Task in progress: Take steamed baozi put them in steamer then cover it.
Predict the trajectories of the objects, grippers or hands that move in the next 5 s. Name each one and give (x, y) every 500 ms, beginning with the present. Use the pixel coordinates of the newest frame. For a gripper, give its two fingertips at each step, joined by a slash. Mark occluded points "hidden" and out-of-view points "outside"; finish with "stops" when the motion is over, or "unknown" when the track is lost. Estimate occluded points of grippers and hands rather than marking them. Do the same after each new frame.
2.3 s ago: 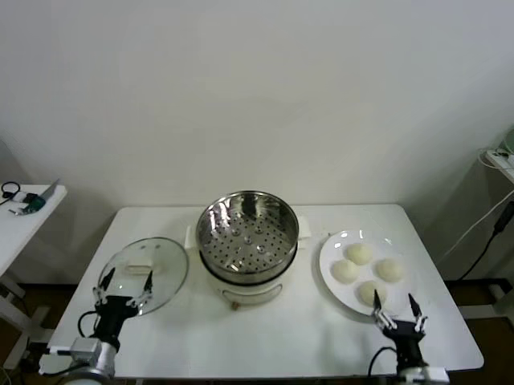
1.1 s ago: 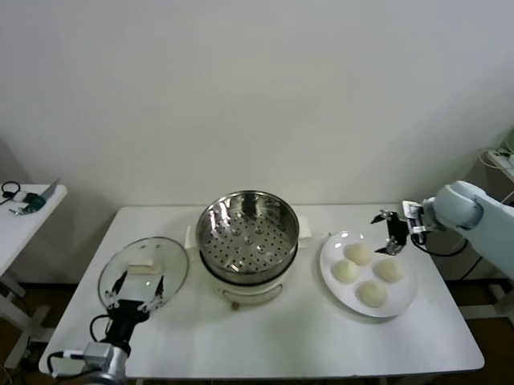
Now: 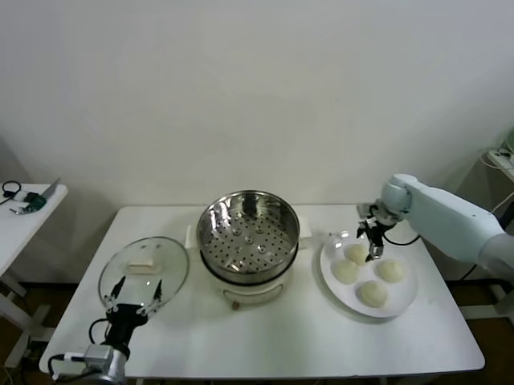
white baozi: (359, 254) (357, 253) (358, 238) (299, 195) (276, 195) (262, 206) (247, 217) stops
robot's left gripper: (125, 273)/(160, 277) (124, 274)/(160, 277) (123, 272)/(158, 275) (125, 268)/(161, 272) (120, 266)/(156, 269) (119, 265)/(155, 269) (118, 266)/(155, 269) (120, 264)/(157, 267) (123, 264)/(160, 268) (124, 267)/(160, 271) (125, 270)/(161, 274)
robot's right gripper: (362, 242)/(370, 266) (360, 246)/(367, 266) (355, 227)/(363, 245) (292, 182)/(309, 197) (246, 208)/(268, 214) (237, 215)/(258, 219) (236, 212)/(263, 219) (277, 191)/(305, 207) (346, 221)/(358, 250) (348, 251)/(355, 278) (348, 262)/(352, 284)

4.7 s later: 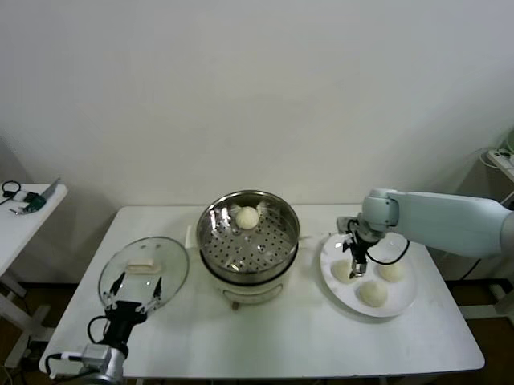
white baozi: (345, 271) (344, 270) (338, 230) (280, 199) (231, 217) (220, 235) (217, 238) stops
robot's left gripper: (125, 269)/(160, 273) (125, 270)/(160, 274) (126, 267)/(162, 272) (130, 263)/(166, 268) (129, 261)/(166, 267) (128, 261)/(164, 266) (130, 259)/(167, 264) (135, 258)/(172, 263) (136, 263)/(172, 268) (139, 266)/(175, 271) (142, 265)/(177, 270)
robot's right gripper: (348, 256)/(354, 282) (348, 263)/(351, 281) (343, 229)/(346, 246) (279, 183)/(282, 202) (230, 213)/(234, 230) (222, 227)/(225, 245) (252, 205)/(260, 232) (360, 230)/(371, 260) (377, 274)/(387, 305) (376, 284)/(385, 314) (375, 283)/(382, 308)

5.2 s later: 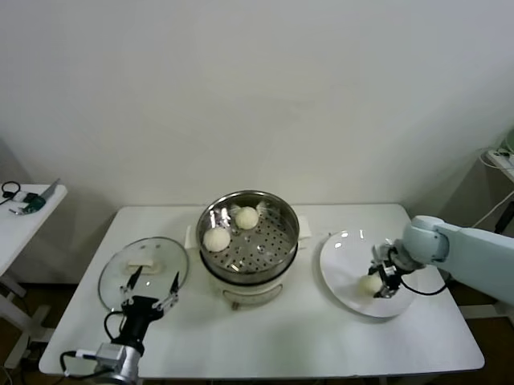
white baozi: (372, 286) (322, 254) (271, 222) (248, 250) (246, 257) stops
white baozi: hidden hidden (390, 270) (390, 270) (390, 270) (390, 270) (390, 270) (390, 270) (390, 270) (390, 268) (360, 248)
robot's left gripper: (142, 264)/(178, 269) (141, 260)/(177, 266) (133, 259)/(170, 264) (129, 258)/(166, 264) (129, 258)/(167, 263) (134, 255)/(172, 261) (138, 253)/(175, 259) (143, 258)/(179, 263) (144, 264)/(180, 269) (146, 263)/(181, 269) (145, 259)/(181, 265)
robot's right gripper: (372, 279)/(378, 301) (337, 218)/(347, 240) (265, 220)/(286, 234) (239, 251)/(260, 257) (237, 258)/(261, 262) (256, 227)/(287, 239) (348, 199)/(366, 225) (389, 236)/(400, 264) (395, 258)/(403, 284) (392, 264)/(398, 284) (378, 233)/(383, 252)

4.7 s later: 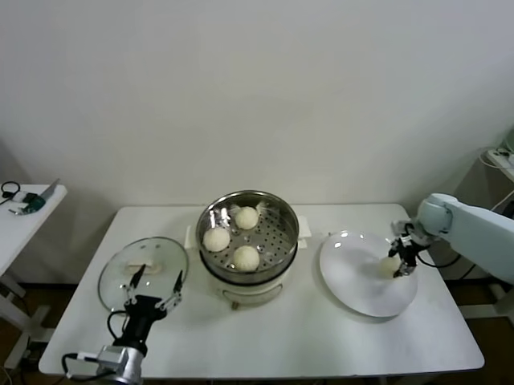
white baozi: (391, 267) (339, 236) (286, 205) (281, 215) (277, 225) (272, 235) stops
robot's left gripper: (145, 261)/(181, 267) (145, 257)/(181, 263) (141, 254)/(178, 260) (139, 255)/(176, 261) (138, 253)/(175, 259) (136, 249)/(173, 255) (141, 245)/(178, 252) (138, 246)/(176, 255) (131, 248)/(167, 260) (118, 249)/(142, 266) (126, 254)/(140, 271)
robot's right gripper: (393, 262)/(398, 281) (353, 201)/(358, 221) (288, 199)/(295, 220) (273, 226)/(281, 245) (272, 224)/(282, 247) (263, 198)/(267, 225) (296, 154)/(277, 177) (353, 184)/(325, 195) (378, 269)/(349, 272) (388, 292)/(356, 292) (392, 298)/(360, 296)

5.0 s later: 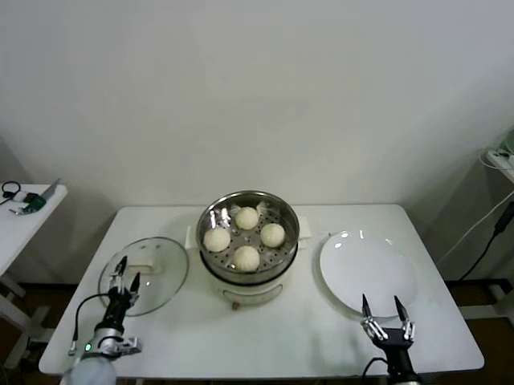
glass lid with white handle: (144, 276) (144, 276) (144, 275) (137, 270) (125, 262) (125, 229) (175, 215) (226, 217) (244, 225) (249, 231) (248, 232)
robot's left gripper: (126, 254)/(140, 271) (131, 247)/(140, 263) (133, 248)/(138, 260) (138, 253)/(139, 255) (124, 244)/(125, 246) (102, 205)/(103, 207) (158, 180)/(159, 182) (218, 185)/(218, 188) (244, 194)/(244, 196) (246, 202)/(246, 204) (244, 204)/(244, 206)
robot's right gripper: (392, 298)/(360, 296) (395, 302)/(362, 300) (395, 303)/(362, 300) (392, 303)/(359, 301) (393, 305)/(361, 302) (399, 308)/(365, 305) (404, 307)/(369, 305) (407, 307)/(373, 304) (408, 309)/(374, 306) stops

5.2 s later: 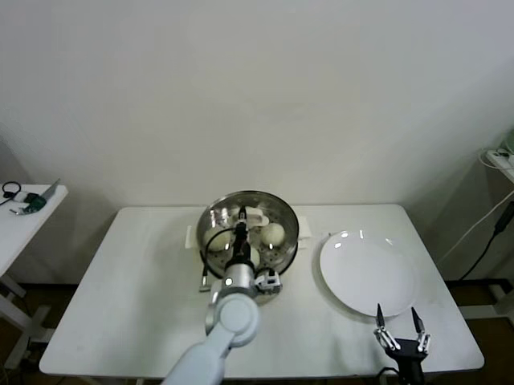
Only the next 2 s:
robot's left gripper: (243, 204)/(244, 206) (245, 201)/(247, 212) (237, 205)/(250, 230) (156, 224)/(189, 238) (117, 261)/(151, 262)
robot's right gripper: (410, 309)/(375, 305) (407, 307)/(373, 303) (405, 301)/(371, 298) (404, 293)/(369, 291) (402, 293)/(368, 291)

